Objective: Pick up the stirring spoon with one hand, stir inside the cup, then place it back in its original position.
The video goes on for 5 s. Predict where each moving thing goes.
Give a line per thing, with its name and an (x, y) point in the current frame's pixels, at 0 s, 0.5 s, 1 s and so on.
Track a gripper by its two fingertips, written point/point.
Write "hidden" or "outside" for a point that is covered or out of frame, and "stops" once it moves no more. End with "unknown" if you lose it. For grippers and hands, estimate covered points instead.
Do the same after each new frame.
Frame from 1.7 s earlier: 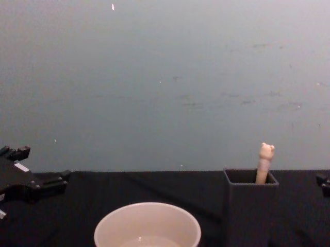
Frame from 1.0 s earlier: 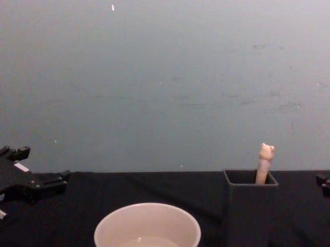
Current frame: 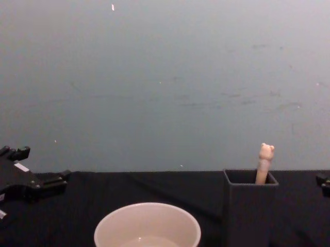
spoon with bear-shaped handle: (257, 198) (257, 198) (257, 198) (257, 198) (257, 198) (257, 198) (257, 198) (258, 197) (258, 195) (253, 187) (256, 139)
robot's right gripper: (322, 179)/outside (322, 178)/outside (310, 178)/outside (273, 171)/(305, 161) (249, 164)/(283, 156) (240, 158)/(273, 151) (240, 158)/(272, 151) (247, 156)/(266, 152) (254, 155)/(262, 153) (249, 143)/(257, 141) (256, 90)/(263, 88)

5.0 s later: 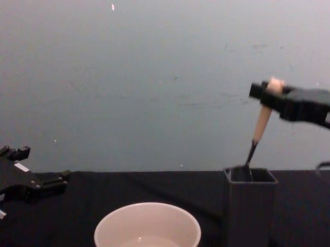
spoon with bear-shaped handle: (256, 139) (222, 144) (189, 149) (165, 172) (156, 194) (159, 202) (165, 211) (158, 222) (146, 204) (155, 196) (163, 205)
robot's right gripper: (256, 90)/(263, 88) (244, 53)/(252, 52) (188, 81)/(195, 77) (155, 127)/(162, 120) (143, 157)/(150, 149) (144, 161)/(151, 153) (164, 169)/(171, 161) (143, 182)/(150, 173) (134, 161)/(142, 153) (143, 154)/(151, 148) (166, 156)/(173, 148)

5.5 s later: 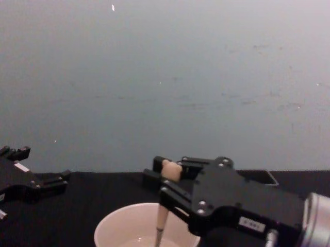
spoon with bear-shaped handle: (162, 221) (150, 205) (166, 198) (175, 209) (150, 223) (154, 211) (165, 207) (180, 209) (155, 225) (156, 210) (158, 196)
robot's right gripper: (149, 175)/(156, 166) (135, 162)/(144, 155) (156, 153)/(163, 146) (168, 166)/(175, 158) (138, 179)/(146, 171) (142, 165)/(150, 159) (155, 161)/(162, 155) (170, 166)/(178, 159) (144, 178)/(152, 170) (133, 160)/(141, 153) (147, 153)/(155, 147)

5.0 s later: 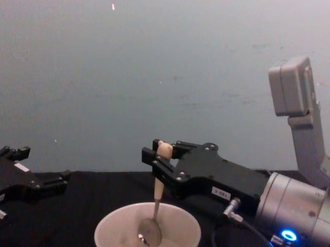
spoon with bear-shaped handle: (158, 196) (175, 159) (205, 111) (247, 102) (258, 123) (256, 149) (254, 172) (251, 193) (250, 197) (252, 199) (255, 199)
robot's right gripper: (147, 153)/(155, 147) (160, 124)/(168, 118) (202, 56)/(210, 51) (250, 50)/(257, 46) (255, 74)/(263, 71) (251, 104)/(259, 101) (248, 132)/(256, 130) (247, 150)/(255, 148) (246, 156)/(254, 154) (245, 156)/(254, 153) (235, 159)/(261, 150)

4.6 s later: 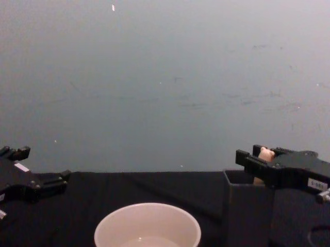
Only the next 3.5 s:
robot's right gripper: (243, 157)/(255, 152) (233, 159)/(263, 149) (233, 151)/(268, 141) (278, 113)/(318, 107) (284, 180)/(324, 169) stops

